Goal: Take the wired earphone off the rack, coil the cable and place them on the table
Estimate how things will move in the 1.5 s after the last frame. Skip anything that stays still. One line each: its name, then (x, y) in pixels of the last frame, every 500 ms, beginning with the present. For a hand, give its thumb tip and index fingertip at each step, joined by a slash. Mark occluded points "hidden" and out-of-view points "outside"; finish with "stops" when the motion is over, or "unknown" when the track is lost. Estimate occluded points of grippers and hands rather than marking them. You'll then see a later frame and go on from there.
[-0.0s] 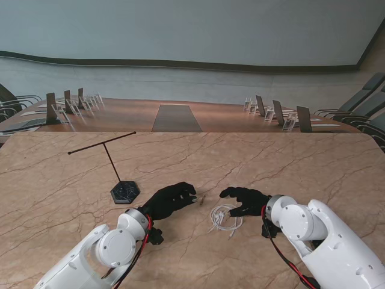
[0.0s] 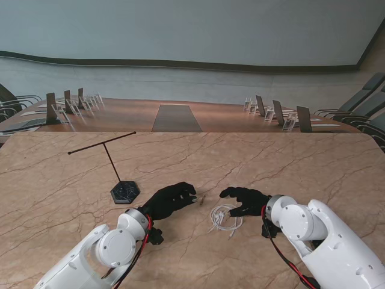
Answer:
white wired earphone: (226, 220) (226, 223) (227, 226) (227, 228)
left robot hand: (196, 200)/(196, 193) (191, 203)/(191, 193) (187, 206)/(187, 193) (184, 207)/(185, 193)
right robot hand: (230, 213)/(220, 196) (233, 213)/(226, 194) (236, 213)/(232, 192) (238, 213)/(235, 190)

